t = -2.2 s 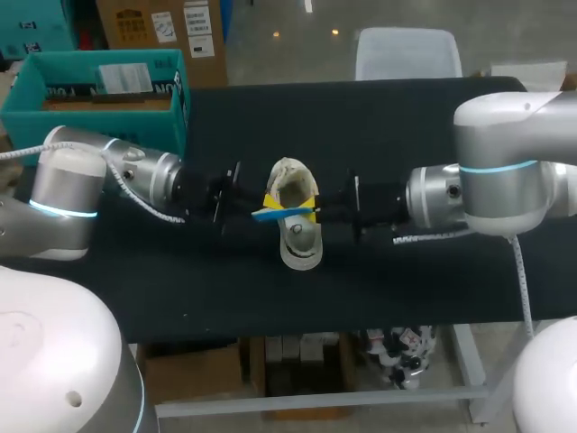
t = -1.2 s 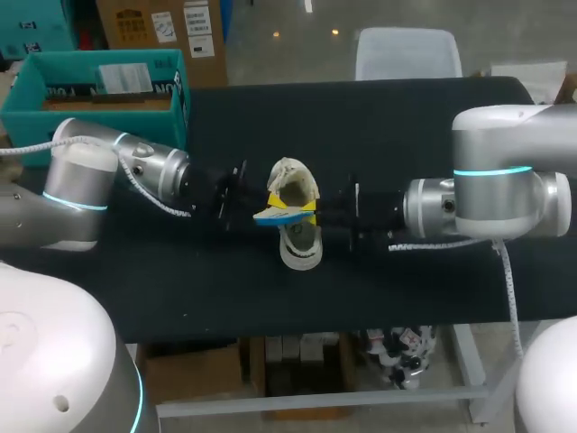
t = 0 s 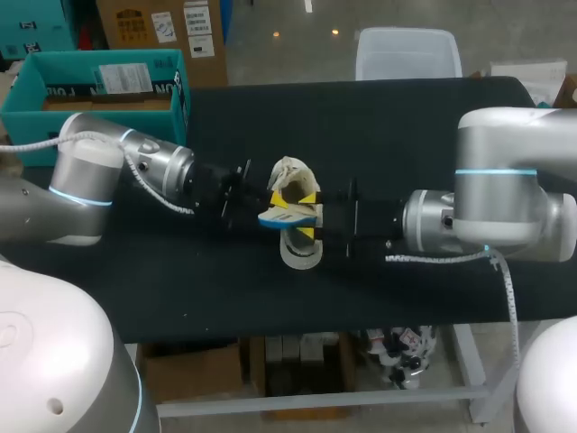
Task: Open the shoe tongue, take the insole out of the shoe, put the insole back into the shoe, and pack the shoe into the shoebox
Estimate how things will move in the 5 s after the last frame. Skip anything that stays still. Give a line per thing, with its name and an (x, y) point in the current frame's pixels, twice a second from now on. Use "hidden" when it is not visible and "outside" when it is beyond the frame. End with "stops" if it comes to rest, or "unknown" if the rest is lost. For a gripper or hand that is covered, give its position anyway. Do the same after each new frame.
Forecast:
robot's left gripper: (282, 206) (281, 207) (283, 210) (283, 207) (285, 208) (285, 208) (283, 214) (285, 218) stops

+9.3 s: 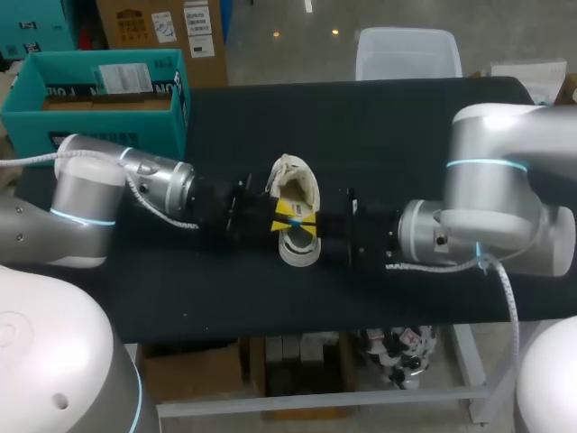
robot's left gripper: (287, 216) (288, 218) (287, 217) (264, 200) (243, 187) (235, 187) (216, 180) (198, 170) (203, 180) (201, 179) (208, 180)
robot's right gripper: (309, 225) (310, 226) (308, 226) (314, 235) (310, 237) (307, 225) (303, 231) (298, 237) (298, 224) (320, 214) (320, 208)

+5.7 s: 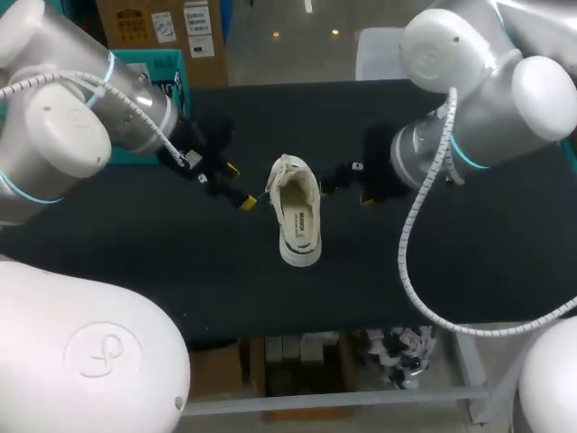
black and white canvas shoe: (297, 209) (297, 209) (297, 209) (297, 209) (297, 209) (297, 209) (290, 204) (284, 199) (273, 182) (259, 161) (245, 141)
beige and blue insole: (297, 211) (297, 211) (297, 211) (297, 211) (297, 211) (297, 211) (290, 207) (284, 202) (273, 185) (259, 165) (245, 146)
robot's left gripper: (240, 184) (243, 185) (259, 192) (266, 192) (276, 192) (277, 193) (271, 191) (269, 178) (260, 161) (250, 132) (227, 119)
robot's right gripper: (346, 194) (360, 194) (382, 188) (387, 188) (388, 189) (387, 193) (382, 197) (381, 194) (371, 189) (373, 189) (379, 176)

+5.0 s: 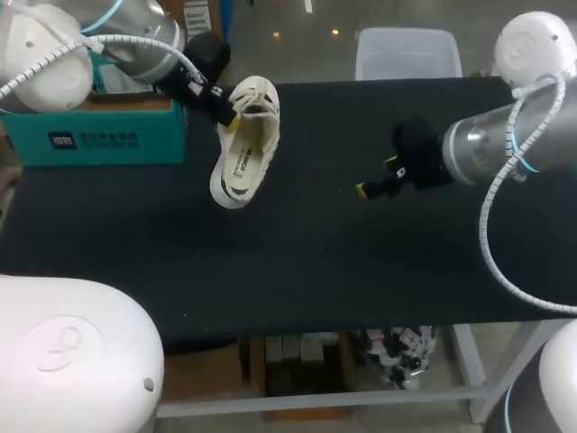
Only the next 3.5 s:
black and white canvas shoe: (247, 142) (215, 131) (198, 109) (167, 91) (145, 83) (130, 78) (113, 77) (96, 78)
beige and blue insole: (247, 146) (215, 137) (196, 116) (164, 98) (142, 90) (128, 86) (112, 85) (96, 86)
robot's left gripper: (230, 120) (194, 106) (176, 80) (144, 59) (118, 49) (114, 52) (86, 29) (74, 42)
robot's right gripper: (379, 176) (376, 185) (372, 186) (362, 182) (354, 186) (352, 187) (354, 175) (348, 158)

